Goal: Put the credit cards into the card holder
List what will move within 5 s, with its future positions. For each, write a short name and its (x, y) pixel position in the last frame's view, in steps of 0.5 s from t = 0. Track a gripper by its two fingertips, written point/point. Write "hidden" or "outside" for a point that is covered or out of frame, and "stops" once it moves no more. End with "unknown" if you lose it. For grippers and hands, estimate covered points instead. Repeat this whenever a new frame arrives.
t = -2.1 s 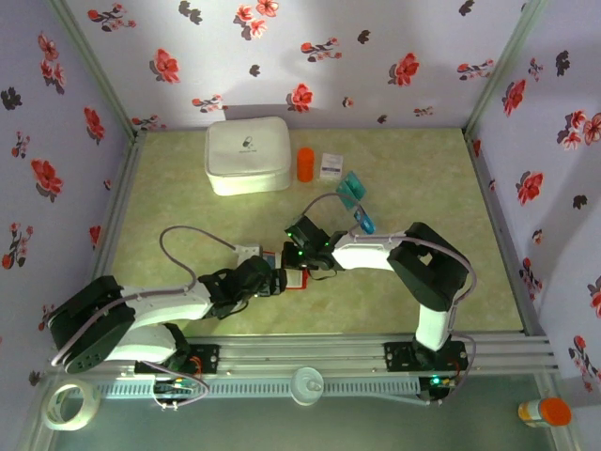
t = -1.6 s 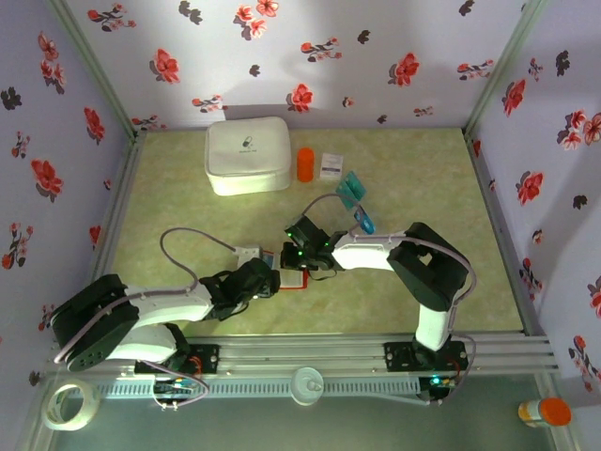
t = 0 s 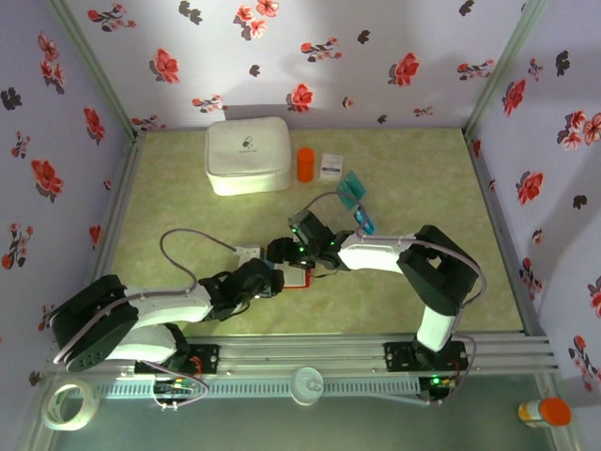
robot's left gripper: (257, 275)/(279, 275) (245, 265)/(273, 263) (235, 269)/(263, 266) (229, 278)/(258, 275) stops
robot's right gripper: (271, 255)/(287, 259) (262, 252)/(278, 258) (255, 255)/(272, 262) (255, 254)/(271, 262) (256, 252)/(271, 261) (256, 252)/(271, 261) (260, 237)/(275, 246) (301, 212)/(320, 217) (354, 209)/(366, 207) (367, 216)/(375, 214) (366, 219)/(369, 218)

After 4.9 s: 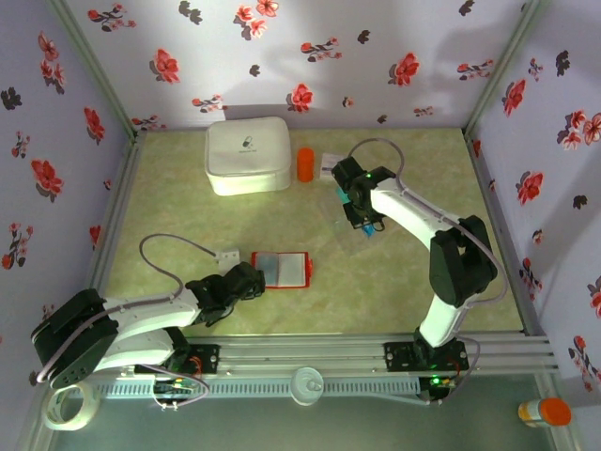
blue credit card: (364, 220) (362, 221) (348, 218) (313, 233) (285, 253) (283, 258) (282, 258) (282, 258) (283, 252) (289, 256) (289, 256)
robot's right gripper: (366, 219)/(371, 218) (363, 219)/(364, 219) (358, 205)/(358, 204) (314, 242)/(314, 242) (287, 256)/(288, 256) (285, 259)/(286, 259) (285, 259)/(285, 259) (285, 259)/(285, 259) (287, 249)/(287, 249) (292, 256)/(292, 256) (291, 257)/(292, 258)

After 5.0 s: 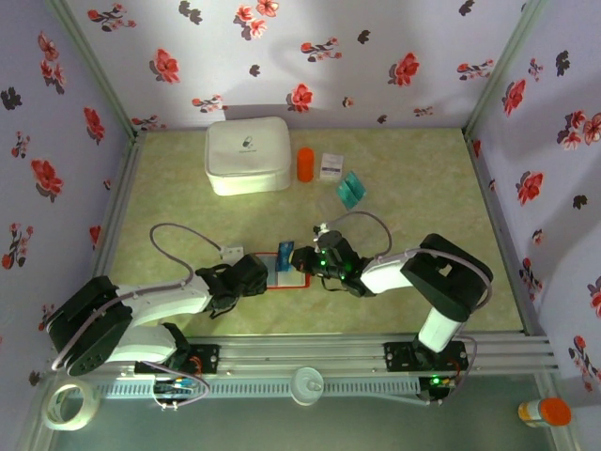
blue credit card: (289, 256) (287, 259) (288, 265) (287, 268) (286, 271) (286, 271) (281, 271) (276, 271) (276, 271) (272, 270) (268, 270)
robot's left gripper: (225, 280)/(257, 276) (225, 280)/(257, 276) (225, 280)/(257, 276) (225, 280)/(257, 276) (225, 280)/(257, 276) (225, 280)/(257, 276) (225, 280)/(257, 276) (224, 280)/(256, 276) (225, 280)/(256, 276) (225, 279)/(256, 276) (212, 278)/(244, 270)
robot's right gripper: (291, 257)/(292, 257) (290, 260)/(290, 260) (291, 266)/(291, 266) (291, 269)/(291, 269) (290, 272)/(291, 272) (291, 273)/(291, 273) (286, 272)/(286, 272) (283, 275)/(290, 276) (281, 268)/(282, 268) (279, 269)/(279, 269) (275, 270)/(276, 270)

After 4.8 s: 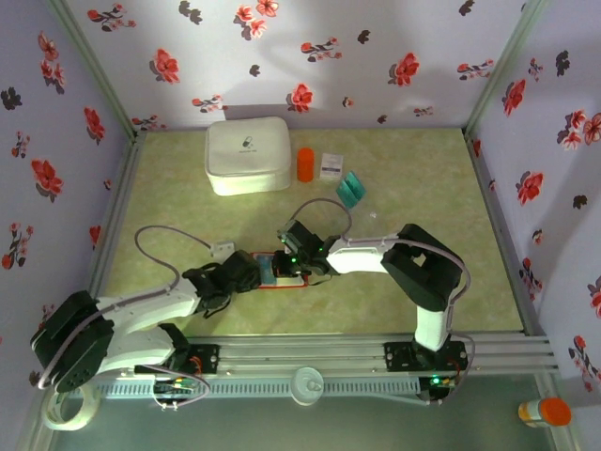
robot's left gripper: (219, 276)/(251, 270) (210, 283)/(241, 276) (210, 283)/(242, 276) (210, 283)/(242, 276) (210, 282)/(241, 275) (210, 282)/(242, 275) (210, 282)/(242, 275) (214, 276)/(247, 268) (216, 258)/(249, 250) (229, 257)/(260, 249) (235, 258)/(265, 251)
robot's right gripper: (275, 270)/(276, 270) (275, 270)/(275, 270) (266, 271)/(267, 271) (270, 261)/(270, 261) (270, 269)/(271, 269) (266, 270)/(266, 270) (266, 272)/(266, 272) (274, 253)/(279, 253) (301, 258)/(318, 258) (302, 265)/(316, 265) (307, 265)/(308, 265)

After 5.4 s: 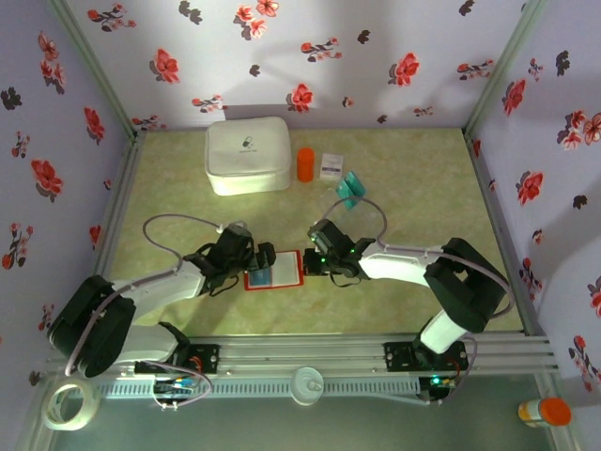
robot's left gripper: (239, 258)/(269, 252) (242, 260)/(271, 254) (248, 253)/(276, 246) (273, 253)/(298, 246) (281, 256)/(305, 248) (279, 260)/(303, 251) (248, 231)/(271, 217) (216, 254)/(240, 235) (223, 259)/(252, 246) (244, 259)/(275, 257) (242, 264)/(273, 264)
robot's right gripper: (307, 264)/(307, 264) (305, 264)/(305, 264) (304, 265)/(305, 265) (303, 265)/(304, 265) (310, 266)/(318, 267) (324, 259)/(333, 261) (289, 261)/(293, 260) (260, 269)/(263, 268) (291, 279)/(293, 279) stops

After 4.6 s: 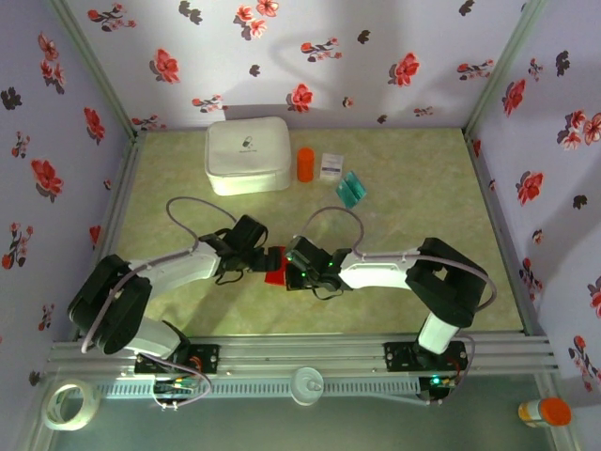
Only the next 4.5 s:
robot's right gripper: (290, 278)/(292, 278) (290, 274)/(293, 273) (308, 259)/(317, 260) (302, 261)/(313, 261) (303, 264)/(308, 264) (298, 261)/(298, 261) (288, 262)/(288, 262) (288, 263)/(288, 263) (291, 263)/(291, 263) (288, 260)/(297, 263)

